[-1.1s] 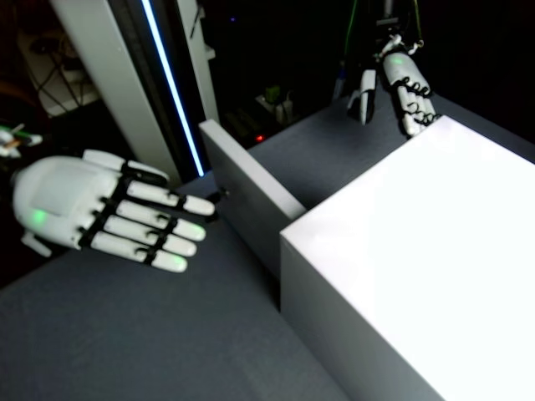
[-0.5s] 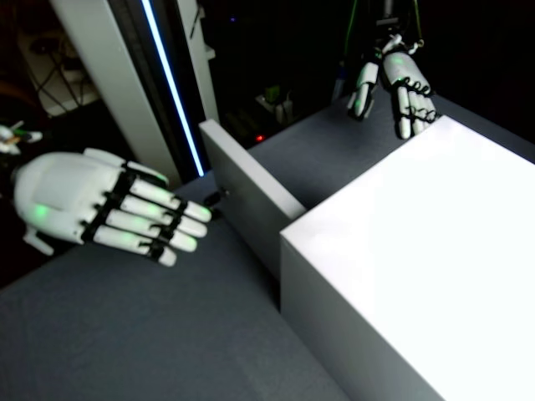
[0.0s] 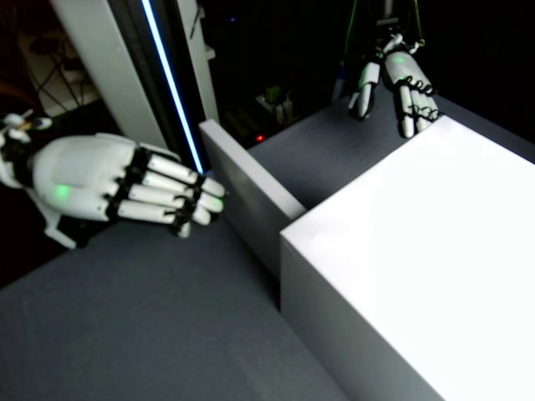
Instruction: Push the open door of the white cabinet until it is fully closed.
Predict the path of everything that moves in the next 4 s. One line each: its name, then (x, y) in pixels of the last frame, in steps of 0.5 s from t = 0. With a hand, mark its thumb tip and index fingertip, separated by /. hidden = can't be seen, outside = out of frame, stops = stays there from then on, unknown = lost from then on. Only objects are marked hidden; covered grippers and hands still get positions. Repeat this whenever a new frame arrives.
white cabinet door: (250, 206) (265, 197) (291, 195) (323, 197) (354, 199) hidden hidden hidden hidden
left robot hand: (179, 160)/(223, 193) (200, 153)/(245, 180) (226, 149)/(272, 171) (254, 149)/(303, 163) (283, 149)/(334, 155) (292, 153)/(344, 159) (298, 162)/(350, 171) (298, 169)/(349, 181) (276, 140)/(333, 145)
right robot hand: (362, 116)/(409, 136) (364, 115)/(414, 132) (367, 114)/(418, 129) (370, 112)/(423, 126) (374, 111)/(427, 123) (381, 113)/(429, 121) (383, 114)/(430, 120) (383, 113)/(431, 119) (382, 110)/(432, 116)

